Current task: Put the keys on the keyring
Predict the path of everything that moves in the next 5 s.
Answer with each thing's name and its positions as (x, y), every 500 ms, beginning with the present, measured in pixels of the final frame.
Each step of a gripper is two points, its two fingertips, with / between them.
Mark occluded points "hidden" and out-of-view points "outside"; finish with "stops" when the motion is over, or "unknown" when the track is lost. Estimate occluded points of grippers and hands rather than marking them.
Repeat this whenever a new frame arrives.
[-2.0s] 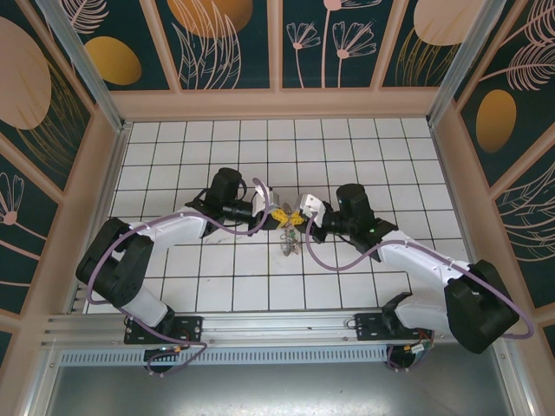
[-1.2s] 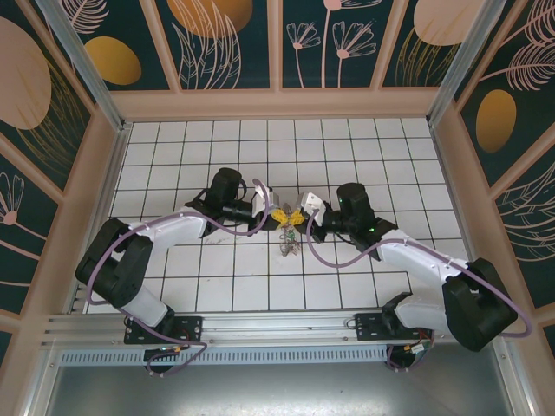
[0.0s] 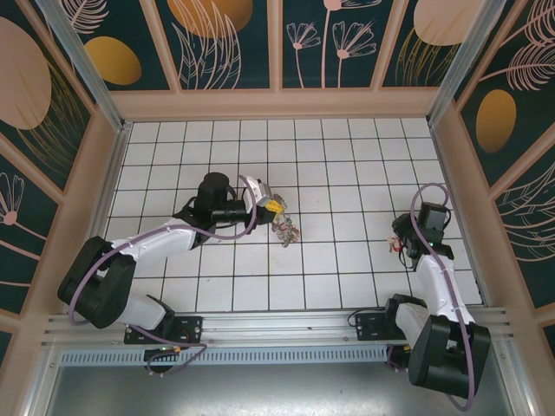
key with red tag: (395, 245) (392, 246) (379, 240) (350, 231) stops
robot's right gripper: (401, 221)/(406, 228) (395, 233)/(401, 240) (375, 228)/(379, 232) (346, 218)/(355, 222) (359, 201)/(367, 205) (352, 214)/(356, 216) (347, 219)/(353, 222) stops

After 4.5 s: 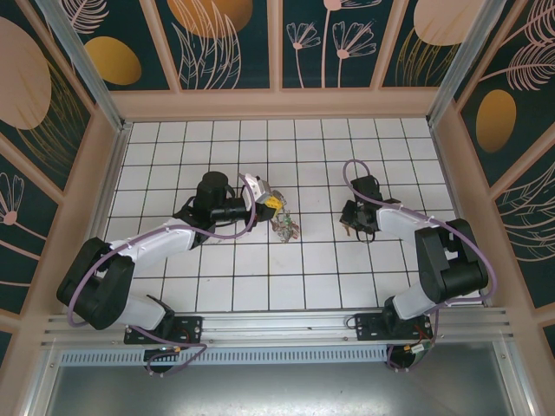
key with red tag: (348, 229) (348, 229) (350, 222) (338, 204) (324, 197) (310, 206) (295, 207) (288, 205) (284, 205) stops
robot's right gripper: (349, 218)/(351, 219) (348, 218)/(350, 219) (348, 211)/(348, 211) (349, 189)/(349, 189) (330, 191)/(330, 191) (310, 203)/(310, 203) (295, 203)/(295, 203) (289, 203)/(289, 203) (284, 200)/(284, 200) (283, 197)/(283, 197) (288, 192)/(288, 192)

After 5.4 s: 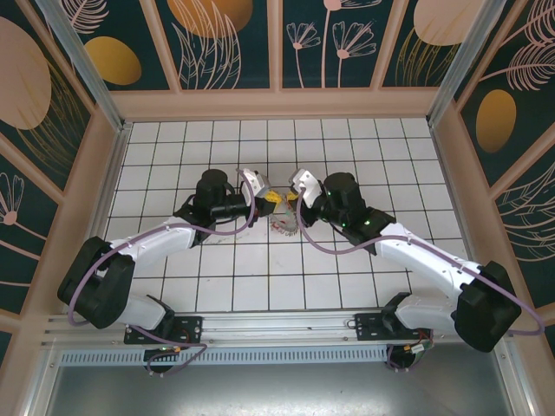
key with red tag: (286, 204) (288, 205) (289, 205) (287, 204) (287, 205) (288, 205) (290, 205) (293, 206) (292, 208) (291, 211) (290, 214)
robot's right gripper: (290, 196)/(290, 195) (303, 190)/(307, 186) (292, 203)/(296, 197) (296, 198)/(297, 198) (297, 201)/(302, 194) (291, 209)/(295, 201) (295, 204)/(295, 204) (298, 208)/(298, 208) (299, 209)/(304, 203) (294, 206)/(297, 200) (290, 207)/(293, 200)

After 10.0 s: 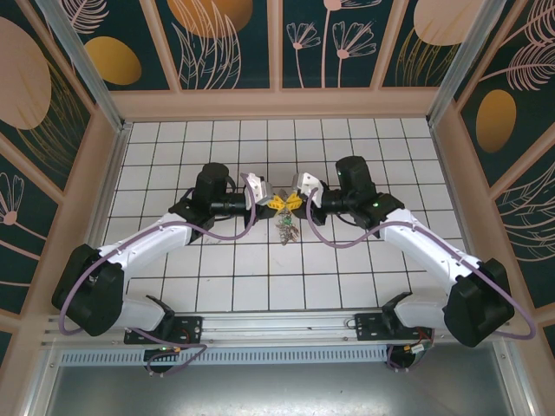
key with red tag: (288, 211) (289, 210) (289, 209) (288, 210) (284, 215) (278, 223) (273, 229) (275, 231) (275, 228) (277, 228) (280, 230)

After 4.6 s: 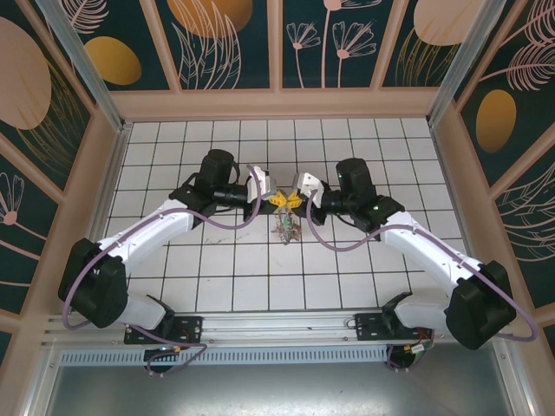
robot's left gripper: (285, 202)/(285, 203) (284, 200)/(285, 203) (280, 197)/(281, 207) (283, 199)/(284, 208) (282, 205)/(282, 205) (286, 203)/(286, 204) (285, 202)/(286, 203) (282, 197)/(283, 203) (280, 192)/(281, 200) (278, 192)/(280, 201) (282, 197)/(283, 207)

